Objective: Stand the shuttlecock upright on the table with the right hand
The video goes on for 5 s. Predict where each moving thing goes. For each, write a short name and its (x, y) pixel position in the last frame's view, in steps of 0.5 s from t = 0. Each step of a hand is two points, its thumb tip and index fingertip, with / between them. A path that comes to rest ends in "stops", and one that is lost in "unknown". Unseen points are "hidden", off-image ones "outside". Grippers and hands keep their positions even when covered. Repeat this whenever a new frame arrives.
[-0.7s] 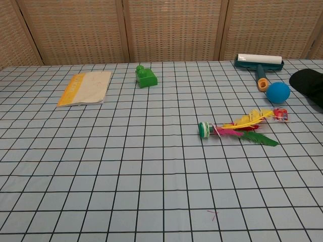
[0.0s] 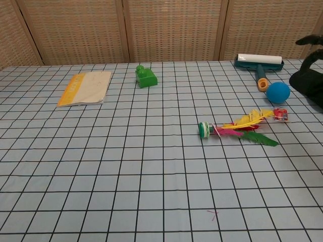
colorful feather shuttlecock: (238, 128) (238, 128) (238, 128) (238, 129) (238, 128) (234, 113) (224, 83) (212, 85) (199, 97) (193, 100) (188, 100)
right robot hand: (322, 84)/(301, 72) (273, 103)/(259, 93) (266, 116)/(254, 108) (264, 119)/(254, 112) (263, 117)/(255, 112) (257, 100)/(251, 94) (243, 65)/(236, 55) (228, 65)/(221, 58) (213, 75)/(207, 70) (238, 68)/(228, 53) (273, 57)/(259, 28)

